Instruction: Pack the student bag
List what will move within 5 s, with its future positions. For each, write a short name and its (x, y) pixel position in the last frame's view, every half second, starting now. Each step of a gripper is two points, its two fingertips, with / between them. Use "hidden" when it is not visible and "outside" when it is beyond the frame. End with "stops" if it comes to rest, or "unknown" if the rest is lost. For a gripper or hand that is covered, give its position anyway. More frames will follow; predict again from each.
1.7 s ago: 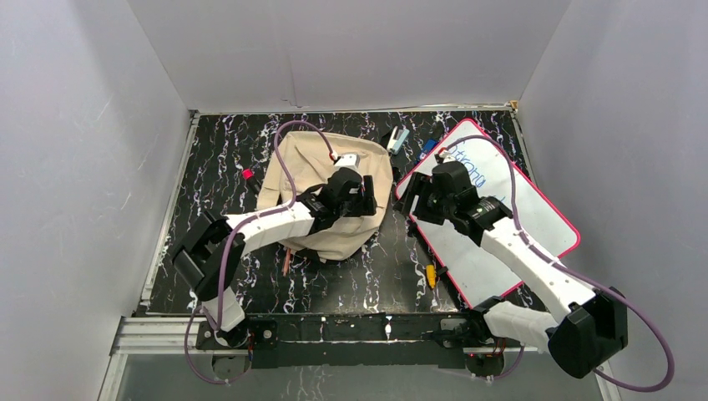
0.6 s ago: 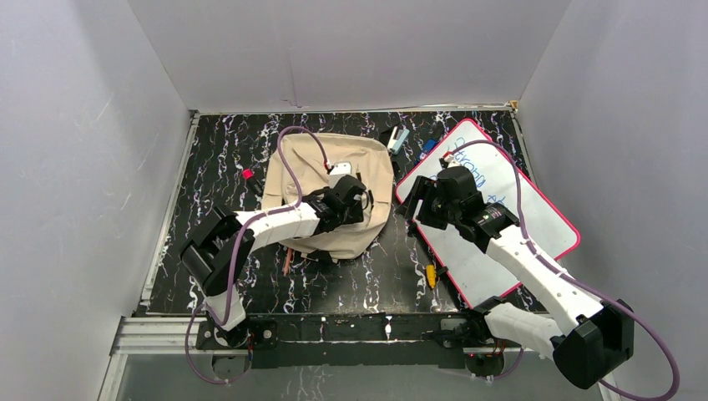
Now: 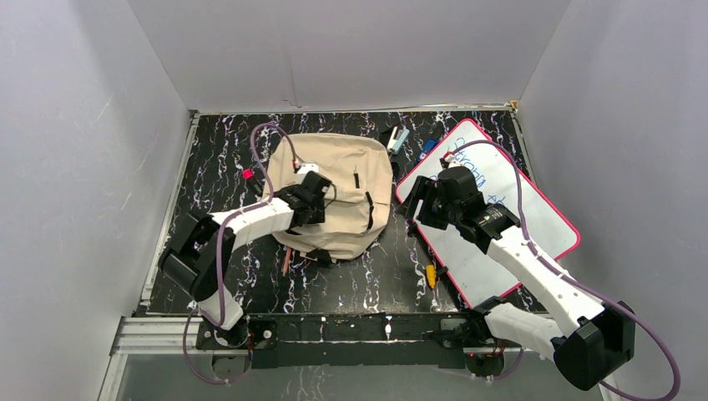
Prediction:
beige backpack: (327, 196) (327, 196) (327, 196) (327, 196) (327, 196) (326, 196) (321, 195) (314, 196) stops
orange pencil: (289, 254) (289, 254) (289, 254) (289, 254) (289, 254) hidden (281, 252) (263, 249) (256, 247) (256, 247) hidden
robot's left gripper: (301, 215)/(314, 215) (303, 195)/(319, 195) (363, 197)/(384, 194) (364, 199)/(383, 191) (361, 201)/(377, 193) (353, 206)/(362, 201) (347, 206)/(350, 204) (331, 200)/(331, 200) (331, 204)/(331, 204) stops
robot's right gripper: (397, 209)/(418, 216) (397, 210)/(418, 217) (400, 214)/(421, 221) (414, 213)/(436, 223) (417, 215)/(439, 226) (417, 215)/(440, 226) (415, 216)/(437, 226) (394, 222)/(416, 230) (373, 213)/(394, 223) (361, 198)/(379, 211) (363, 201)/(368, 204)

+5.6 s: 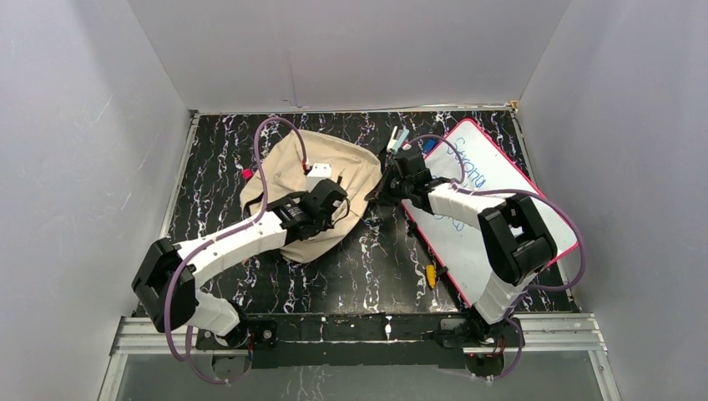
robot's left gripper: (319, 216)/(319, 216) (299, 219)/(299, 219) (288, 213)/(288, 213) (301, 208)/(301, 208) (304, 209)/(304, 209) (303, 209)/(303, 209) (303, 209)/(303, 209) (301, 210)/(301, 210) (293, 215)/(306, 214) (296, 216)/(305, 215) (304, 215)/(304, 215)
robot's right gripper: (368, 197)/(368, 197) (370, 186)/(370, 186) (373, 179)/(377, 180) (340, 219)/(348, 204) (312, 229)/(318, 211) (306, 222)/(313, 208) (304, 226)/(308, 219) stops

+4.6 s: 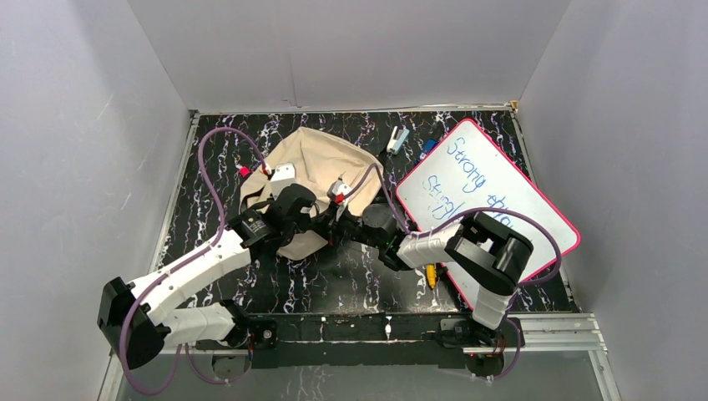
beige backpack: (310, 192) (310, 192) (311, 192) (311, 192) (311, 192) (311, 192) (323, 191) (329, 192) (332, 198) stops
robot's left gripper: (298, 216)/(304, 215) (303, 217)/(303, 217) (304, 220)/(304, 220) (303, 219)/(303, 219) (303, 219)/(303, 219) (303, 219)/(303, 219) (298, 208)/(298, 208) (298, 208)/(298, 208) (286, 233)/(286, 233) stops
robot's right gripper: (305, 222)/(305, 222) (306, 227)/(313, 217) (324, 234)/(333, 214) (338, 223)/(358, 230) (335, 221)/(351, 237) (339, 225)/(339, 225) (358, 207)/(358, 207) (369, 205)/(369, 205) (368, 212)/(380, 205) (330, 247)/(335, 220) (305, 253)/(304, 227)

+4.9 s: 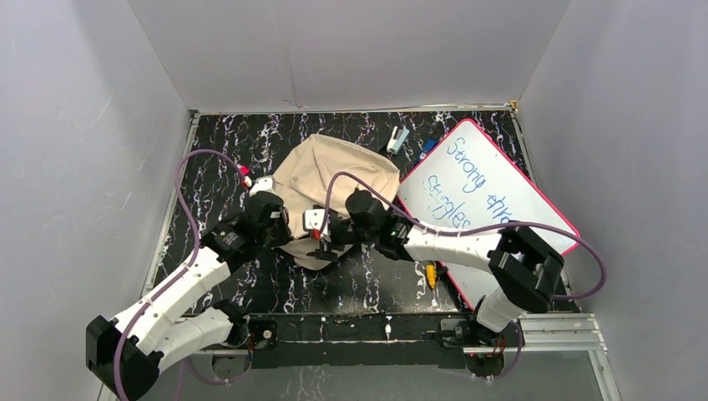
beige backpack: (333, 199) (333, 200) (334, 205) (336, 210) (336, 210) (336, 210) (339, 212) (345, 219) (354, 224) (354, 229) (353, 230)
robot's left gripper: (288, 231)/(288, 231) (288, 233)/(288, 233) (275, 230)/(275, 230) (260, 223)/(260, 223) (274, 218)/(274, 218) (278, 219)/(278, 219) (278, 221)/(278, 221) (284, 224)/(284, 224) (299, 225)/(299, 225) (302, 231)/(302, 231) (305, 237)/(305, 237)
robot's right gripper: (306, 254)/(306, 226) (307, 239)/(307, 239) (330, 247)/(330, 247) (352, 245)/(352, 245) (329, 255)/(330, 228) (293, 253)/(294, 230) (303, 243)/(303, 243) (330, 255)/(330, 255) (353, 258)/(353, 258) (351, 270)/(352, 255) (320, 267)/(327, 241)

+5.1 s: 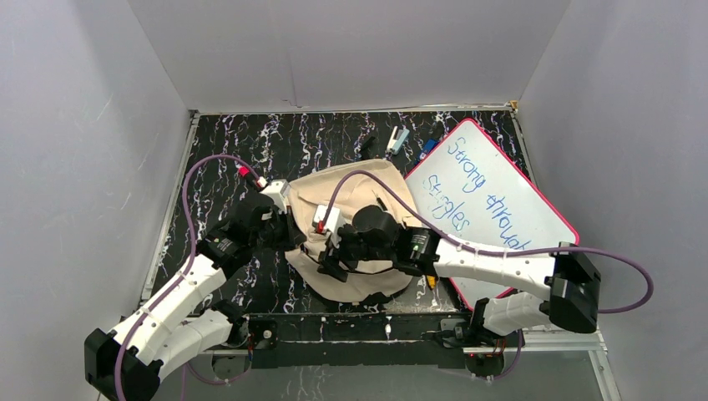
robot's left gripper: (305, 237)/(305, 237) (304, 237)/(304, 237) (301, 231)/(301, 231) (294, 222)/(294, 222) (295, 229)/(295, 229) (272, 216)/(289, 212) (264, 242)/(290, 231) (278, 246)/(302, 233) (289, 259)/(309, 246) (295, 267)/(311, 256) (302, 267)/(311, 261)
robot's right gripper: (317, 271)/(325, 245) (312, 274)/(320, 254) (322, 259)/(322, 259) (331, 252)/(331, 252) (342, 263)/(342, 263) (318, 284)/(320, 271) (324, 239)/(345, 215) (376, 208)/(398, 199) (378, 210)/(391, 205) (383, 208)/(383, 208) (370, 211)/(370, 211)

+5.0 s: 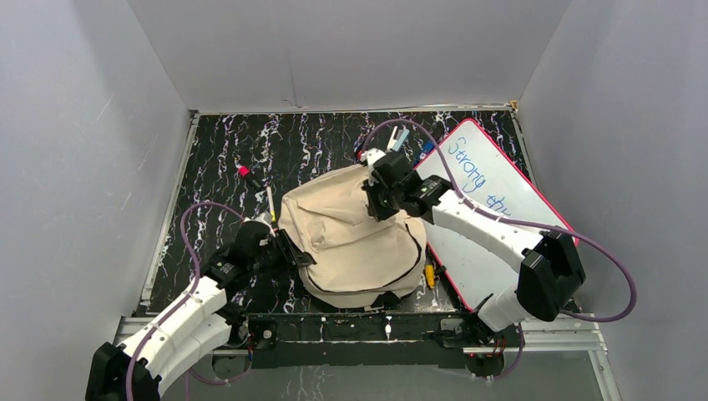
robot's left gripper: (302, 267)/(311, 262) (304, 268)/(309, 265) (295, 256)/(308, 250) (283, 227)/(303, 219) (284, 214)/(309, 207) (341, 210)/(363, 212) (351, 211)/(368, 214) (355, 216)/(367, 219) (361, 222)/(361, 222) (344, 209)/(344, 209) (342, 212)/(342, 212)
robot's right gripper: (368, 212)/(368, 212) (338, 228)/(338, 228) (337, 223)/(337, 223) (346, 217)/(364, 207) (377, 223)/(402, 223) (380, 227)/(400, 238) (383, 227)/(402, 240) (384, 225)/(402, 239) (384, 225)/(402, 238) (379, 223)/(396, 237) (372, 223)/(386, 233)

